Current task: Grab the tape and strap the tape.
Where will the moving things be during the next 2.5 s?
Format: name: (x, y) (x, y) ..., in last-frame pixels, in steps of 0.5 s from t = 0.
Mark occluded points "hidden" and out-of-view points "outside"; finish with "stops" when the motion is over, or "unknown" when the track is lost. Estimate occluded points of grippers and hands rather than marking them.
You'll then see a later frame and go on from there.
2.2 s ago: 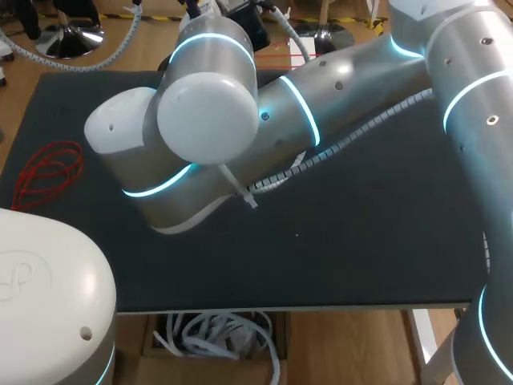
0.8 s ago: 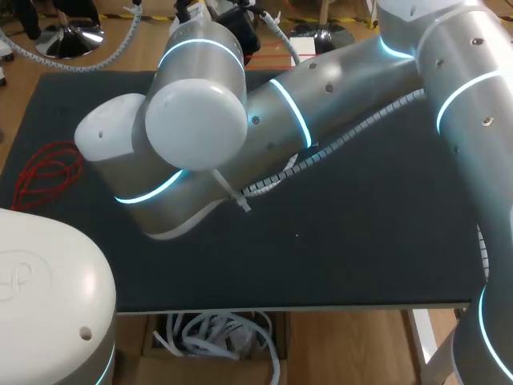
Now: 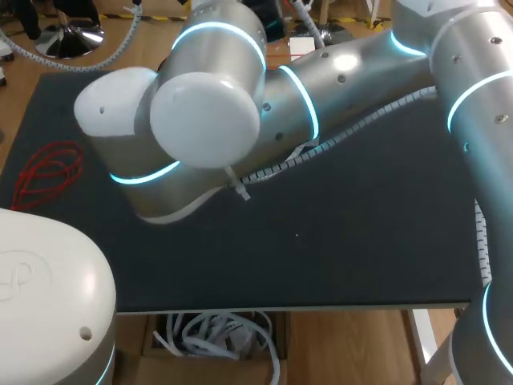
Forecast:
red loop of tape: (261, 61) hidden hidden hidden hidden (108, 156)
robot's left gripper: (207, 8) (207, 8) (207, 8) (157, 68) (96, 130) (58, 153)

